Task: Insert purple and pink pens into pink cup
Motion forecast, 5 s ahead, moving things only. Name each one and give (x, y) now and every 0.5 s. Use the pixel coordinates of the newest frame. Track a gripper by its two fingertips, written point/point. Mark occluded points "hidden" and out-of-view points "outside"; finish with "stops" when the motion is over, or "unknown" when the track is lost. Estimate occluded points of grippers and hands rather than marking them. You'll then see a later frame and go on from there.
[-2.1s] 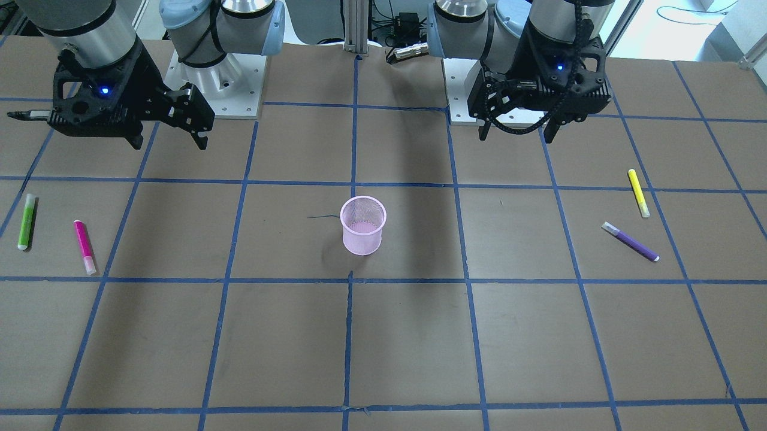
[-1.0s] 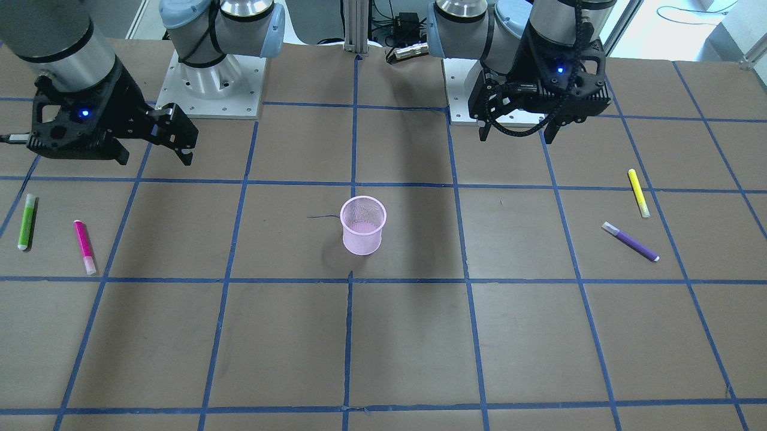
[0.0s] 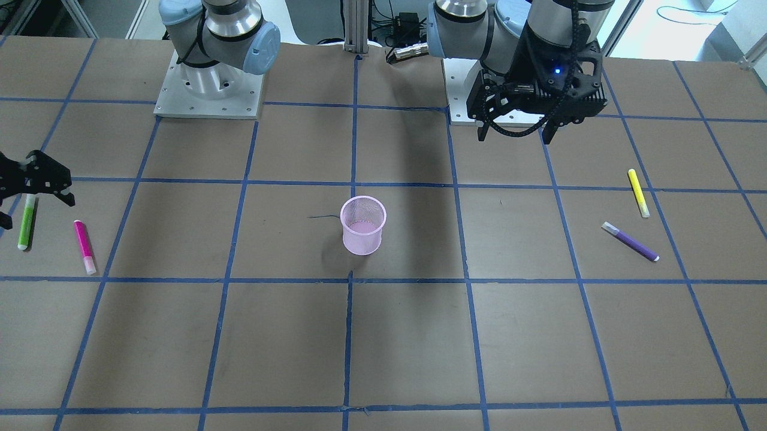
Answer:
pink pen: (85, 247) (85, 247) (85, 247) (85, 247) (85, 247) (84, 246) (80, 245) (75, 244) (57, 246) (133, 248) (215, 249)
robot's left gripper: (541, 141)/(483, 138) (541, 141)/(482, 138) (541, 141)/(482, 138) (541, 140)/(482, 136) (540, 140)/(481, 137) (541, 138)/(482, 135) (563, 152)/(509, 154) (631, 175)/(589, 189) (674, 206)/(643, 227) (685, 228)/(657, 249) (684, 228)/(662, 254)
robot's right gripper: (72, 202)/(14, 222) (54, 219)/outside (81, 229)/(34, 253) (95, 226)/(53, 248) (97, 231)/(56, 251) (93, 236)/(66, 249) (93, 234)/(71, 245) (75, 231)/(67, 235) (55, 233)/(45, 237) (93, 233)/(83, 239) (188, 232)/(180, 239)

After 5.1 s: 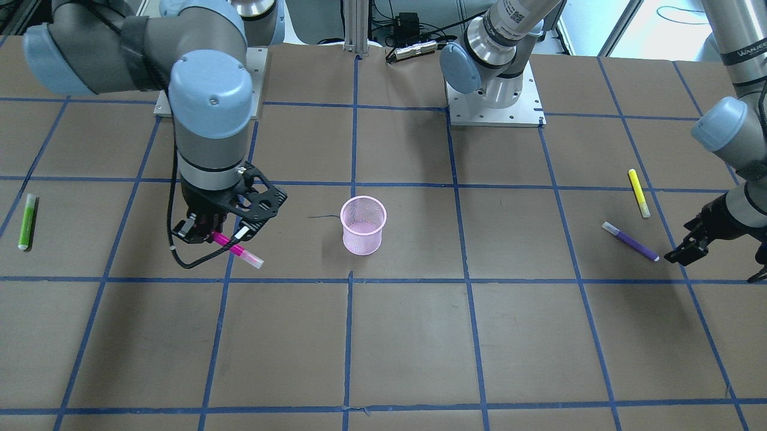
pink pen: (237, 249) (279, 220) (313, 199) (328, 197) (337, 199) (345, 202) (353, 211) (360, 221) stops
purple pen: (630, 242) (630, 242) (630, 242) (630, 242) (629, 244) (628, 245) (631, 247) (631, 249) (582, 247) (533, 244) (484, 242)
robot's left gripper: (685, 231)/(667, 259) (665, 233)/(653, 263) (654, 239)/(640, 265) (646, 240)/(632, 264) (641, 242)/(630, 261) (636, 249)/(632, 257) (636, 254)/(634, 259) (641, 256)/(639, 261) (640, 268)/(636, 272) (591, 269)/(586, 273) (498, 251)/(492, 255)
robot's right gripper: (213, 232)/(206, 239) (277, 213)/(272, 219) (299, 185)/(296, 191) (323, 187)/(320, 193) (333, 187)/(331, 193) (338, 191)/(336, 197) (346, 191)/(341, 204) (321, 176)/(295, 207) (217, 186)/(156, 205) (172, 192)/(106, 194) (185, 188)/(122, 187)

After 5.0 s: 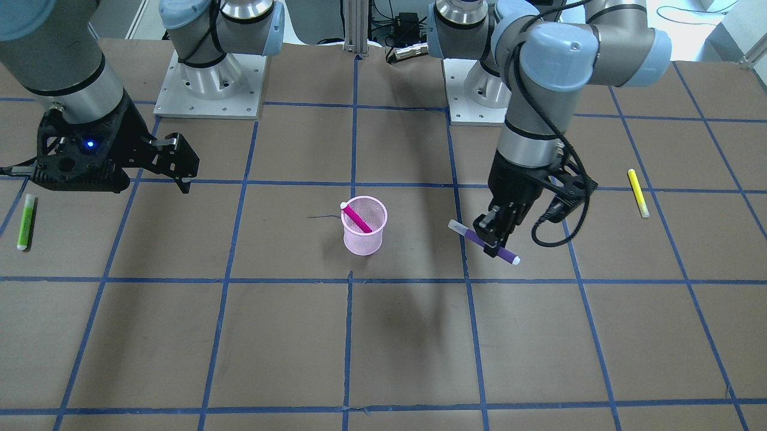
purple pen: (484, 242) (432, 221) (394, 206) (384, 204) (379, 207) (383, 208) (385, 211) (385, 214) (381, 217) (373, 220) (367, 223)
robot's left gripper: (498, 251)/(492, 255) (432, 225)/(426, 230) (406, 206)/(400, 211) (396, 206)/(390, 211) (391, 208)/(385, 213) (394, 210)/(389, 215) (397, 214)/(391, 219) (396, 216)/(390, 222) (402, 202)/(375, 227) (405, 198)/(373, 225) (440, 203)/(400, 227)
robot's right gripper: (185, 188)/(122, 187) (184, 183)/(121, 182) (184, 179)/(121, 176) (193, 182)/(132, 179) (194, 184)/(134, 180) (194, 185)/(134, 181) (194, 185)/(135, 181) (195, 183)/(136, 178) stops

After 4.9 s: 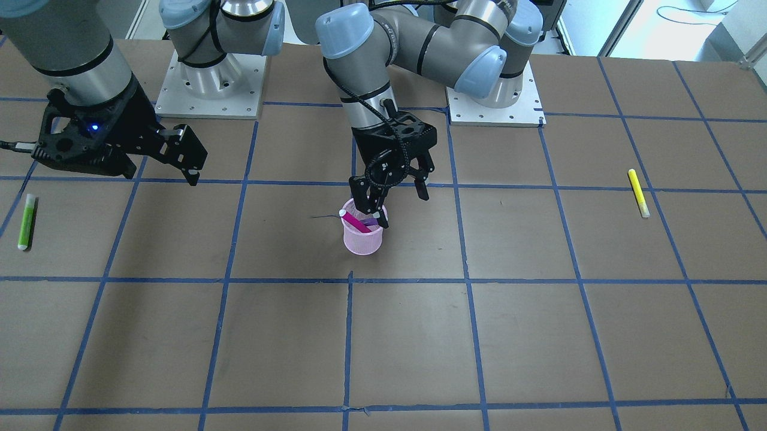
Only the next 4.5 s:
robot's left gripper: (424, 201)/(386, 227) (497, 197)/(453, 221) (563, 161)/(513, 179) (555, 138)/(499, 141) (550, 141)/(493, 139) (564, 147)/(504, 143) (571, 171)/(508, 165) (563, 166)/(502, 158) (562, 154)/(501, 147) (561, 145)/(501, 141)

